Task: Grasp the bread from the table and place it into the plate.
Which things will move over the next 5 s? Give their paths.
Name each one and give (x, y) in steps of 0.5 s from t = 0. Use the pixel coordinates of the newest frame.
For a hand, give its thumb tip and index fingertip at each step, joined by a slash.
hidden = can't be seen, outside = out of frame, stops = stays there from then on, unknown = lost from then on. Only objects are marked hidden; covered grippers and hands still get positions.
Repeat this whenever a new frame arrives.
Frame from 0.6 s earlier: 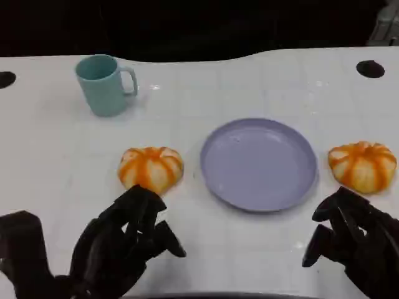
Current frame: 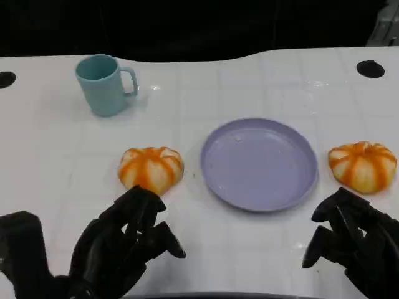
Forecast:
orange-striped round bread: (151, 171) (151, 171) (151, 171) (151, 171) (151, 171) (151, 171) (151, 172) (150, 172) (152, 163) (163, 132) (190, 116)
left robot hand: (184, 255)/(165, 209) (172, 239)/(167, 183) (161, 223)/(170, 158) (151, 209)/(172, 139) (151, 202)/(170, 142) (153, 195)/(167, 144) (154, 193)/(167, 149) (155, 192)/(168, 154) (157, 182)/(169, 149) (170, 152)/(181, 119) (198, 135)/(208, 103)

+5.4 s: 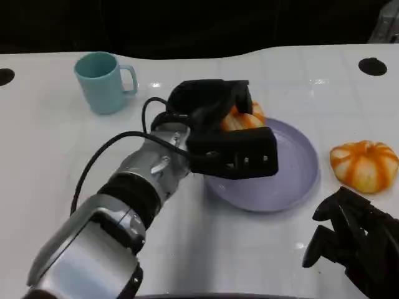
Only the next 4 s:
orange-striped round bread: (233, 120) (250, 134) (252, 150) (250, 166) (249, 176) stops
left robot hand: (237, 141)/(249, 112) (251, 154)/(265, 125) (254, 150)/(269, 118) (254, 143)/(269, 106) (246, 141)/(257, 101) (226, 149)/(225, 106) (203, 174)/(191, 128) (194, 224)/(175, 173) (188, 252)/(170, 201)

